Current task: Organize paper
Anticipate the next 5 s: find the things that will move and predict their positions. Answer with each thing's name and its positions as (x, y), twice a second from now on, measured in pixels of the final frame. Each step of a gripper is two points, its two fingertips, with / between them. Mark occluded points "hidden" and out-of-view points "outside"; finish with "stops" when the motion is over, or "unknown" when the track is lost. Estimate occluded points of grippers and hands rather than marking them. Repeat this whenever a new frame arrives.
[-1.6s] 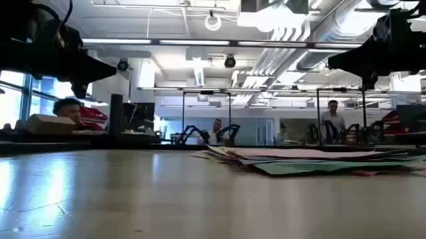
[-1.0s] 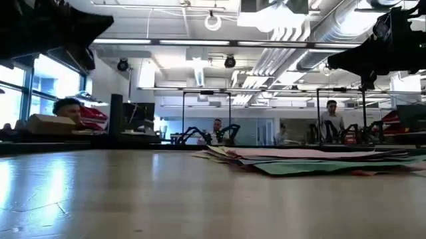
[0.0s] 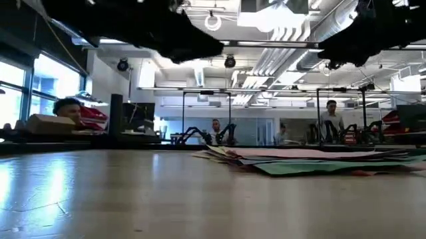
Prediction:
pink paper sheet: (300, 153) (301, 153) (308, 153) (319, 153) (322, 153) (322, 153) (322, 153) (321, 153) (321, 153) (313, 153) (311, 153)
green paper sheet: hidden hidden hidden hidden hidden hidden hidden hidden (288, 153) (280, 153) (278, 153)
left gripper: (222, 52)/(224, 45) (227, 121)/(232, 106) (237, 158)/(244, 138) (252, 154)/(256, 133) (258, 158)/(261, 136) (260, 157)/(262, 135) (256, 157)/(259, 136) (247, 157)/(251, 137) (238, 157)/(244, 139) (246, 157)/(251, 138) (248, 151)/(251, 135)
right gripper: (318, 45)/(317, 55) (317, 57)/(317, 65) (316, 62)/(316, 70) (316, 67)/(315, 76) (325, 97)/(329, 103) (346, 137)/(357, 137) (358, 150)/(368, 151) (362, 150)/(373, 151) (366, 149)/(378, 150) (353, 149)/(365, 150) (351, 149)/(363, 150)

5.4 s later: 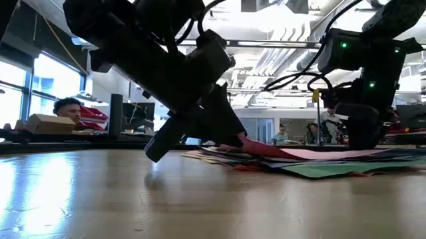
pink paper sheet: (308, 152) (240, 148) (173, 143) (114, 142) (91, 151) (84, 151) (59, 149) (81, 150) (95, 151) (113, 149) (100, 157)
left gripper: (242, 145)/(246, 135) (193, 139)/(197, 132) (144, 133)/(147, 129) (92, 130)/(94, 128) (39, 140)/(42, 138) (33, 149)/(37, 147) (1, 129)/(4, 127) (20, 141)/(32, 129) (19, 139)/(33, 133) (113, 154)/(103, 146) (97, 159)/(99, 155)
right gripper: (354, 149)/(366, 150) (342, 143)/(353, 145) (331, 137)/(340, 139) (321, 131)/(329, 135) (318, 128)/(325, 133) (314, 127)/(324, 133) stops

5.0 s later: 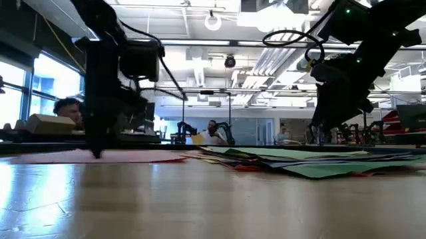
pink paper sheet: (100, 157) (92, 155) (71, 155) (71, 155) (75, 154) (80, 153) stops
left gripper: (97, 159)/(99, 155) (79, 153)/(81, 151) (32, 139)/(36, 136) (69, 158)/(73, 157) (88, 150)/(91, 148) (106, 142)/(109, 140) (101, 149)/(104, 146) (92, 154)/(95, 152) (89, 154)/(91, 153) (85, 154)/(88, 153) (83, 153)/(86, 151)
right gripper: (312, 125)/(323, 131) (311, 125)/(323, 131) (310, 124)/(322, 131) (310, 124)/(322, 131) (310, 124)/(322, 131) (310, 125)/(322, 131) (311, 122)/(322, 130) (309, 119)/(320, 127) (307, 117)/(318, 126) stops

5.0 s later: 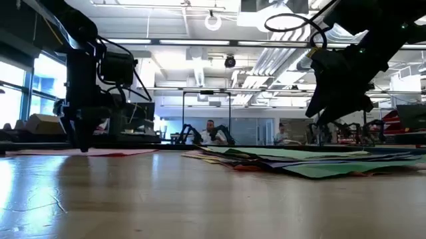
left gripper: (83, 153)/(86, 151) (114, 136)/(117, 133) (168, 59)/(168, 46) (160, 68)/(158, 56) (144, 78)/(140, 68) (138, 80)/(132, 68) (137, 81)/(130, 69) (136, 82)/(130, 70) (136, 83)/(130, 71) (135, 85)/(131, 78) (137, 90)/(135, 87)
right gripper: (306, 116)/(317, 125) (294, 104)/(306, 116) (244, 89)/(258, 106) (199, 104)/(224, 115) (175, 110)/(199, 120) (171, 111)/(195, 120) (195, 125)/(222, 131) (208, 144)/(233, 146) (225, 142)/(253, 144) (237, 134)/(265, 132) (247, 139)/(275, 141)

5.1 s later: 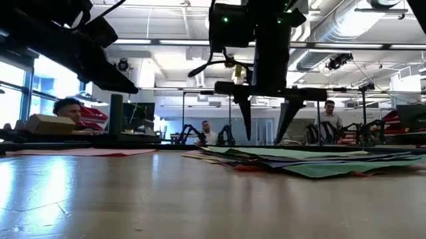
green paper sheet: (277, 153) (277, 153) (277, 153) (277, 153) (277, 153) (272, 153) (265, 153) (262, 153) (261, 154) stops
left gripper: (138, 92)/(136, 88) (147, 108)/(146, 104) (148, 111)/(147, 107) (134, 124)/(134, 120) (144, 119)/(145, 114) (176, 152)/(175, 141) (189, 165)/(187, 150) (189, 157)/(191, 133) (186, 155)/(194, 126) (179, 163)/(197, 131) (173, 170)/(199, 137)
right gripper: (249, 140)/(277, 143) (243, 136)/(270, 138) (228, 127)/(251, 127) (220, 149)/(232, 147) (265, 154)/(268, 155) (264, 143)/(267, 144) (249, 144)/(257, 145) (243, 149)/(258, 150) (247, 149)/(263, 151) (248, 145)/(264, 148) (248, 142)/(265, 146)

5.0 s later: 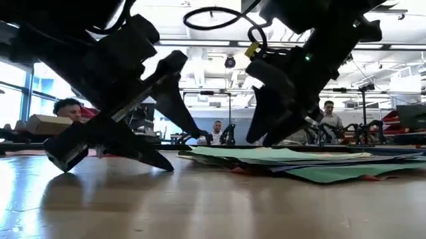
green paper sheet: (258, 154) (258, 154) (252, 153) (190, 157) (57, 167) (22, 165) (12, 164) (11, 165) (13, 165) (18, 165) (23, 165)
left gripper: (173, 170)/(199, 137) (190, 166)/(210, 140) (197, 160)/(203, 145) (192, 157)/(190, 149) outside outside outside outside outside outside outside
right gripper: (248, 142)/(265, 146) (237, 142)/(255, 149) (237, 135)/(254, 144) (243, 119)/(259, 130) (250, 112)/(264, 123) (251, 110)/(266, 121) (253, 110)/(267, 121) (254, 111)/(268, 121) (253, 110)/(268, 121) (255, 107)/(269, 118) (256, 104)/(270, 116)

